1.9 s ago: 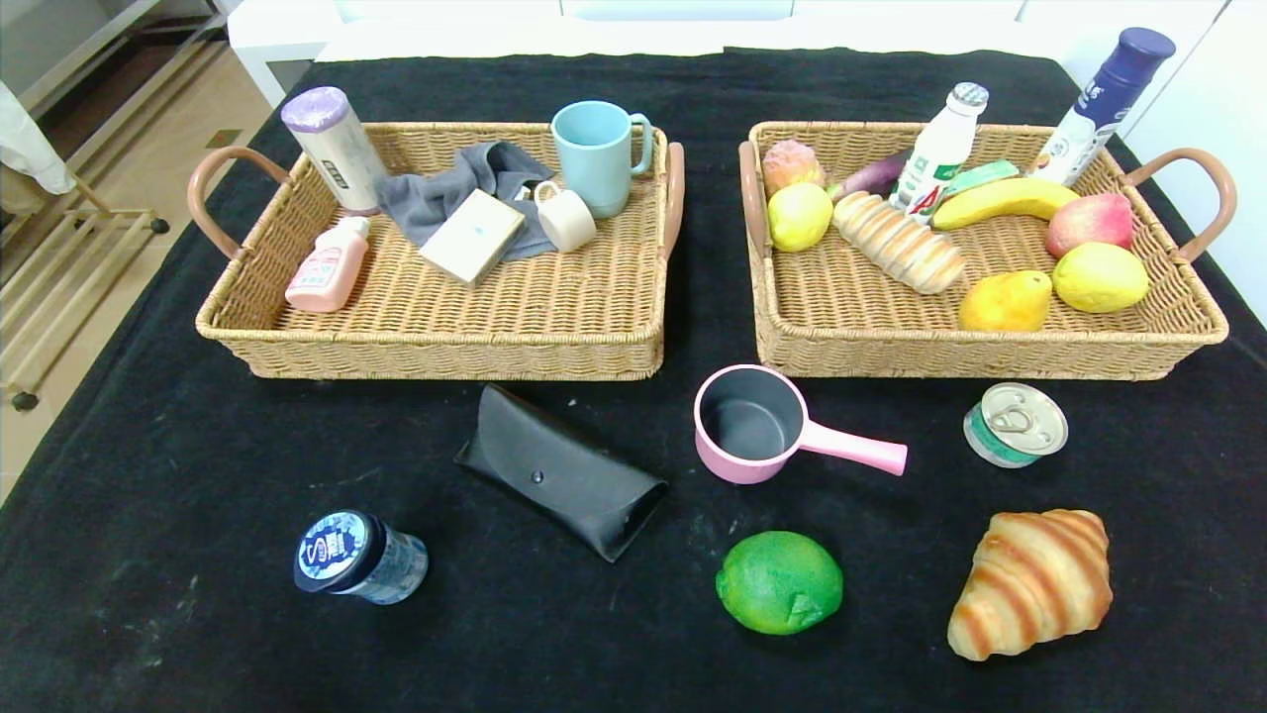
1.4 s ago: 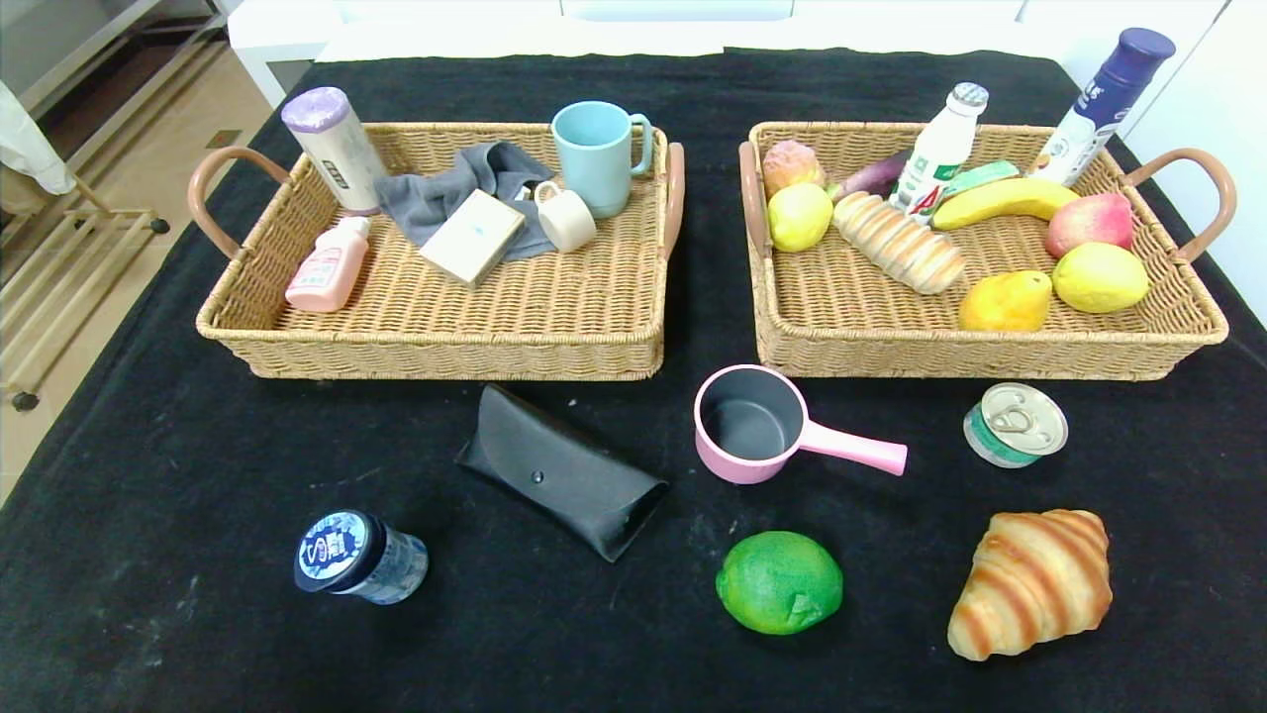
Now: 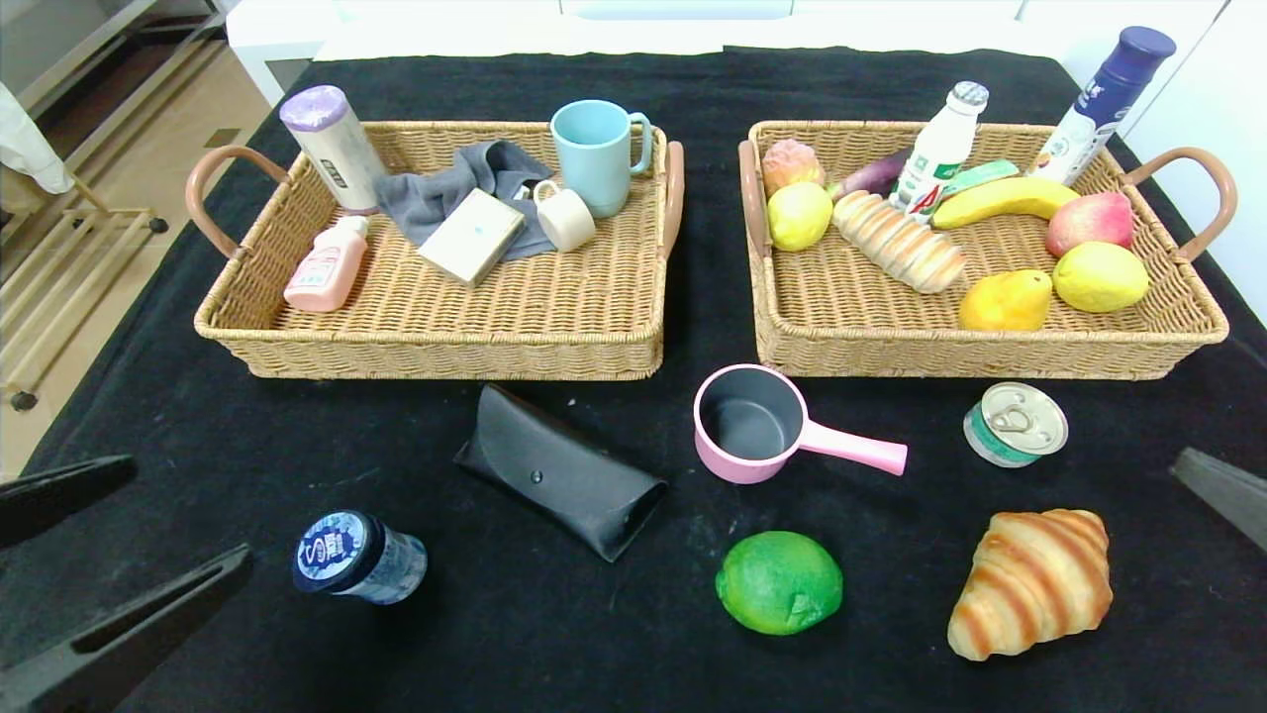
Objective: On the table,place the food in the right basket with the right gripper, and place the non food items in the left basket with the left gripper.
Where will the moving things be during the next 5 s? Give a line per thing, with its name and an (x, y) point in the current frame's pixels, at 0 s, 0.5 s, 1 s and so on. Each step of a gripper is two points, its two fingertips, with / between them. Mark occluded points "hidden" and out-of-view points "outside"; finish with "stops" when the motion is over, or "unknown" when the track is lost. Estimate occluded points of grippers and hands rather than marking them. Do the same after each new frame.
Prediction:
robot's left gripper: (102, 480)/(214, 572) (259, 434)/(345, 532) (311, 407)/(394, 510) (305, 411)/(390, 517) (312, 417)/(395, 526) (306, 415)/(391, 521) (290, 406)/(377, 512) (278, 399)/(367, 503) (264, 393)/(353, 500) stops
robot's right gripper: (1222, 481)/outside (1078, 450)/(1179, 418) (1035, 465)/(1133, 426) (1033, 470)/(1132, 430) (1039, 449)/(1152, 421) (1035, 443)/(1162, 447) (1017, 438)/(1146, 444) (999, 427)/(1126, 440) (984, 429)/(1103, 443) (969, 420)/(1085, 435) (961, 409)/(1073, 422)

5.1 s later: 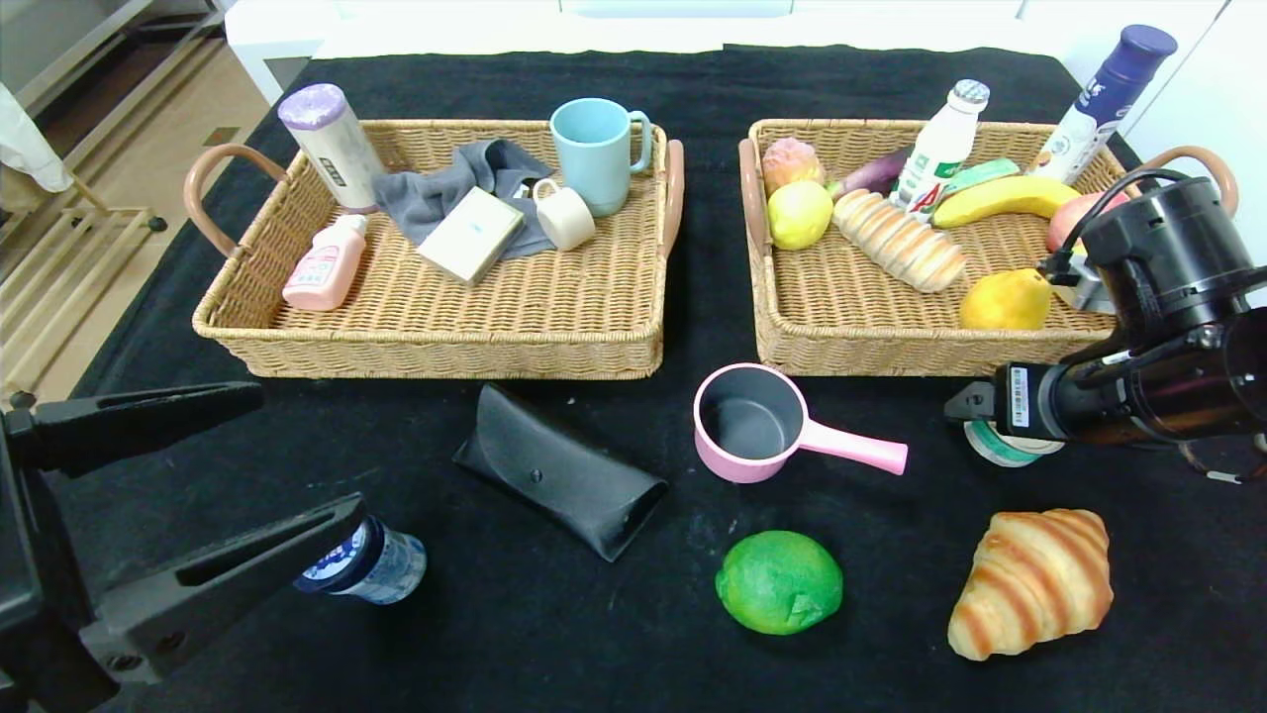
small green tin can: (1016, 424) (1016, 424) (1016, 424) (1016, 424) (1017, 426) (1030, 424) (1062, 385) (1047, 334) (990, 302) (933, 270) (893, 261)
robot's left gripper: (260, 398)/(348, 509) (255, 397)/(343, 510) (256, 397)/(344, 511) (259, 400)/(346, 515) (265, 406)/(350, 524) (262, 407)/(347, 527) (270, 416)/(353, 539) (257, 408)/(343, 530) (242, 400)/(332, 518) (239, 403)/(330, 524) (240, 408)/(330, 533)
robot's right gripper: (960, 410)/(1072, 423) (955, 415)/(1066, 428) (955, 419)/(1065, 432) (971, 428)/(1047, 436) (971, 433)/(1045, 441) (983, 429)/(1060, 436) (1023, 404)/(1109, 409) (1010, 339)/(1094, 338) (953, 289)/(1033, 285) (889, 264)/(962, 261) (855, 262)/(925, 259)

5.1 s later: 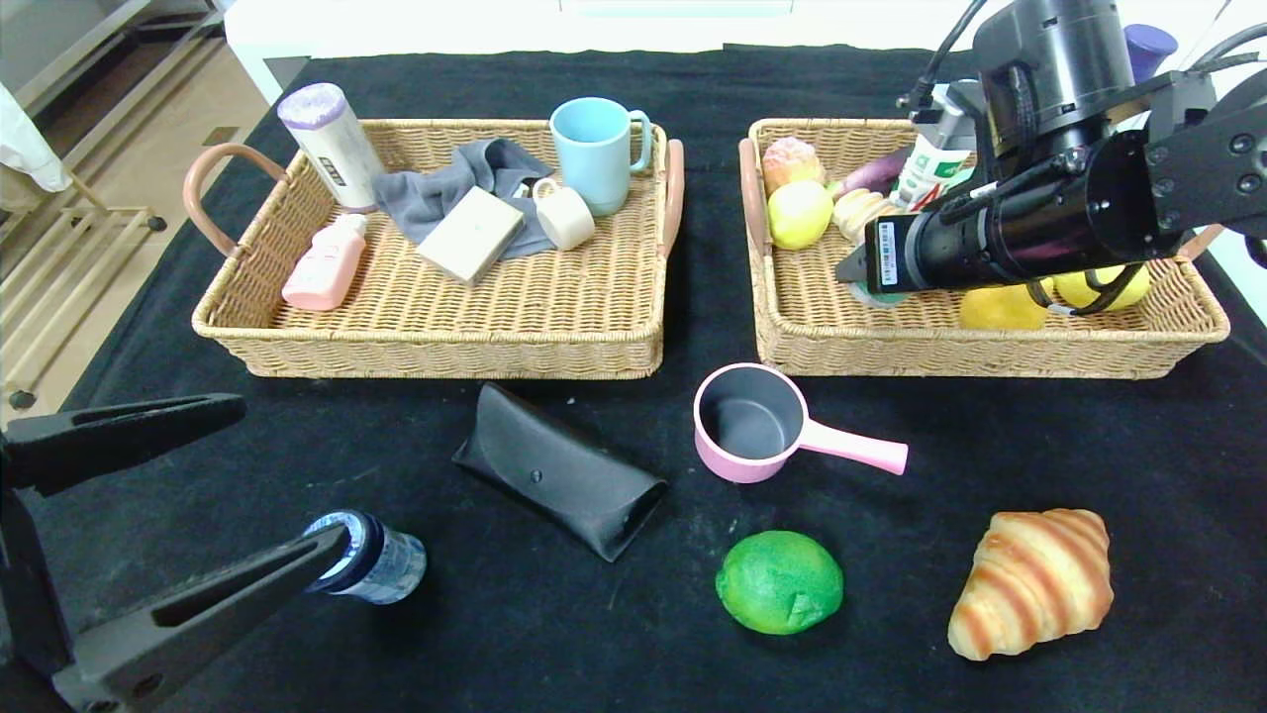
small green tin can: (887, 263) (883, 262) (843, 291) stops
robot's left gripper: (241, 410)/(331, 536) (239, 410)/(329, 539) (241, 413)/(331, 542) (247, 417)/(336, 548) (251, 421)/(339, 553) (251, 421)/(340, 554) (251, 426)/(339, 566) (246, 425)/(334, 567) (242, 422)/(330, 567) stops
robot's right gripper: (850, 267)/(919, 264) (843, 266)/(911, 263) (839, 263)/(918, 260) (832, 265)/(924, 261) (847, 257)/(952, 261) (930, 308)/(1057, 339) (1029, 427)/(1172, 482) (1023, 490)/(1155, 576) (1007, 528)/(1134, 614) (995, 531)/(1117, 615) (980, 532)/(1098, 614)

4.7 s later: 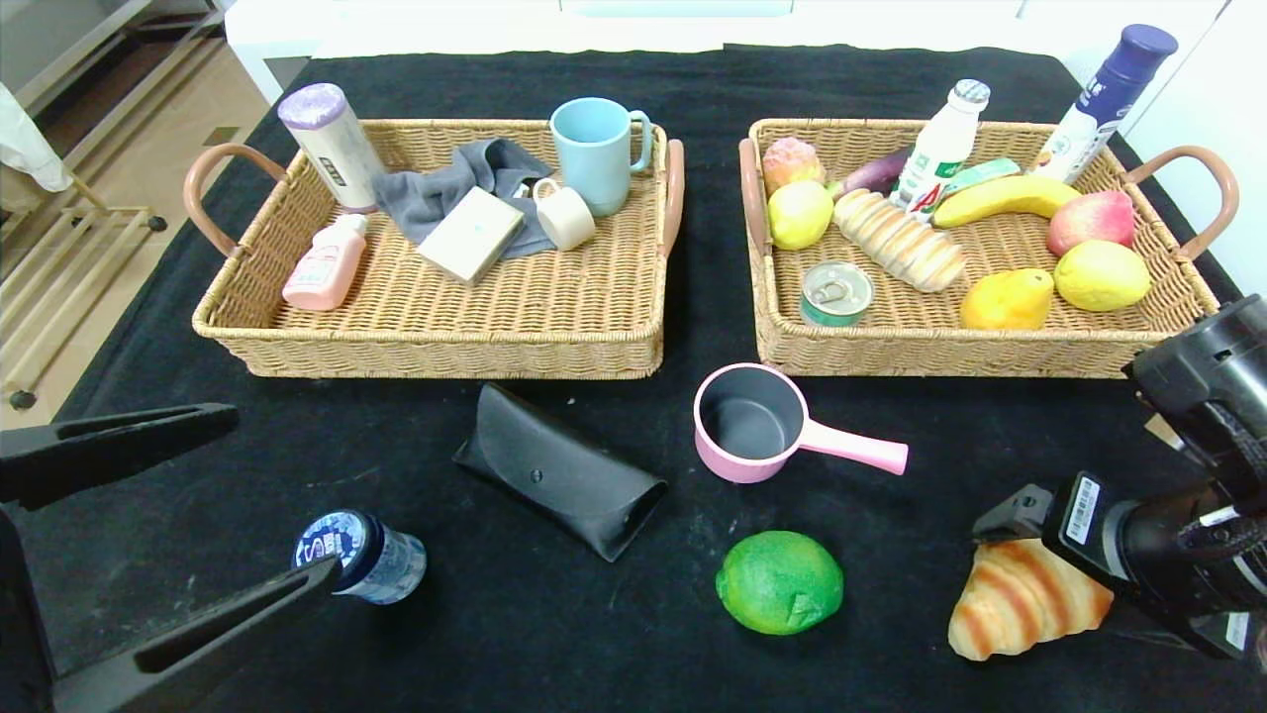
croissant: (1033, 582) (1033, 582) (1030, 582) (1026, 580) (1026, 582) (1047, 573) (1069, 543) (1082, 460) (1047, 351) (1015, 280) (990, 225)
robot's right gripper: (989, 534)/(1112, 617) (977, 537)/(1096, 618) (984, 548)/(1082, 614) (1002, 563)/(1057, 600) (1002, 567)/(1058, 604) (1010, 564)/(1067, 599) (1032, 544)/(1092, 566) (1050, 474)/(1111, 482) (1020, 368)/(1079, 371) (968, 277)/(1024, 282) (959, 228)/(1014, 235)

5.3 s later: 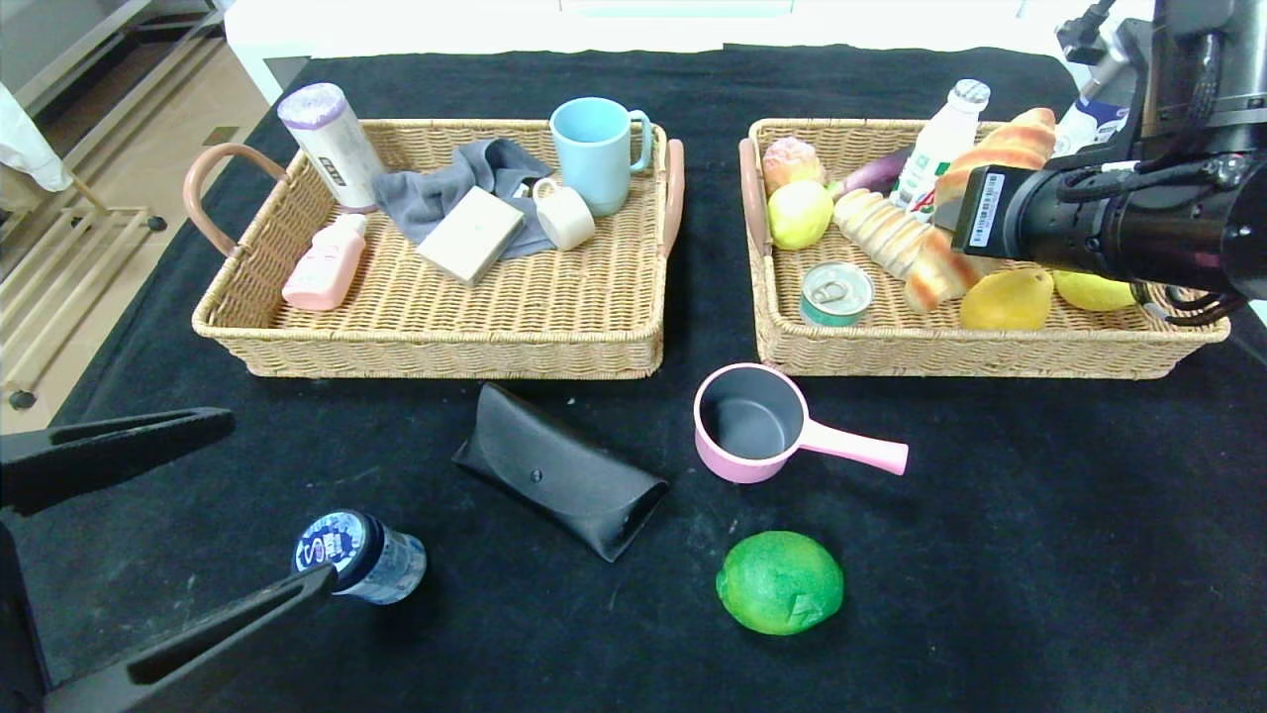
croissant: (982, 208) (981, 203) (971, 213) (944, 242) (932, 258) stops
robot's right gripper: (952, 213)/(1007, 220) (947, 208)/(1000, 215) (924, 215)/(1013, 227) (914, 219)/(1016, 230) (914, 236)/(1024, 245) (892, 346)/(1016, 348) (832, 457)/(965, 463) (758, 518)/(891, 515) (722, 540)/(855, 533) (715, 562)/(846, 551) (717, 562)/(846, 551)

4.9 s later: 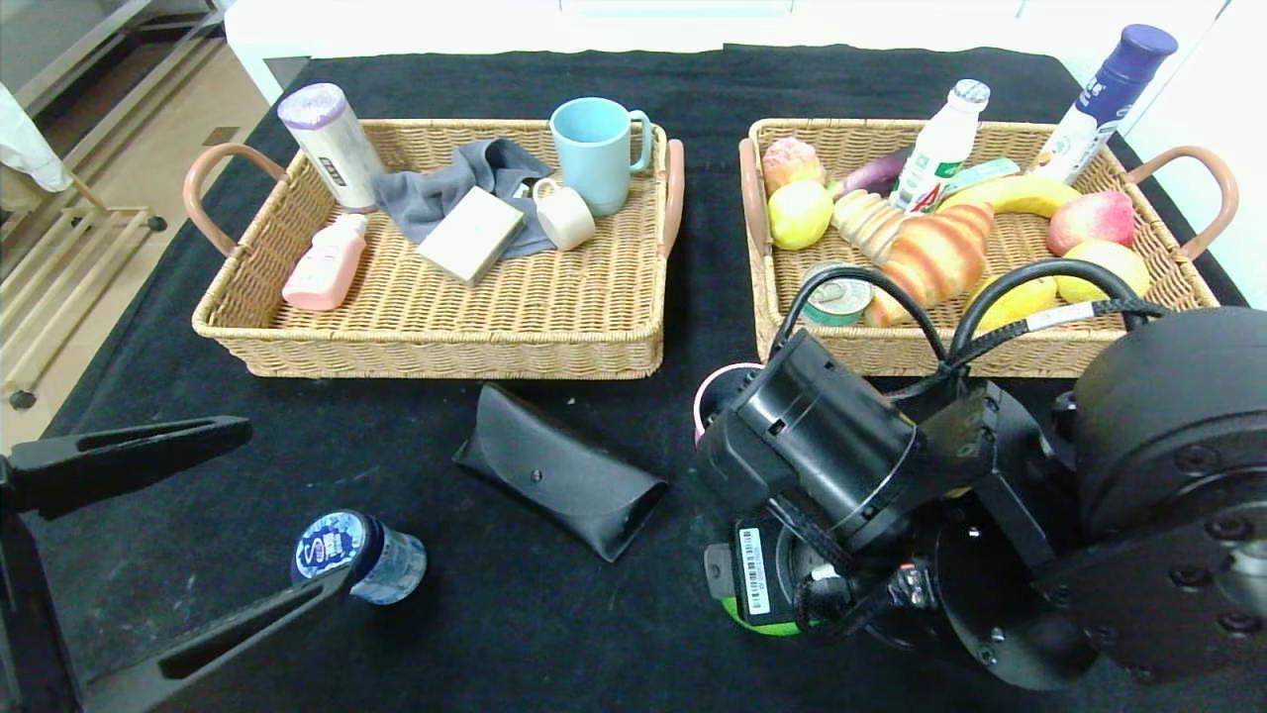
green lime: (780, 582) hidden hidden hidden hidden hidden hidden (940, 529) (965, 447) (934, 335) (932, 257)
robot's right gripper: (718, 560)/(847, 549) (715, 573)/(843, 560) (711, 584)/(838, 571) (721, 587)/(824, 576) (722, 587)/(824, 577) (730, 593)/(836, 580) (791, 599)/(902, 582) (863, 544)/(977, 539) (905, 474)/(1021, 470) (878, 359)/(988, 361) (874, 256)/(978, 264)

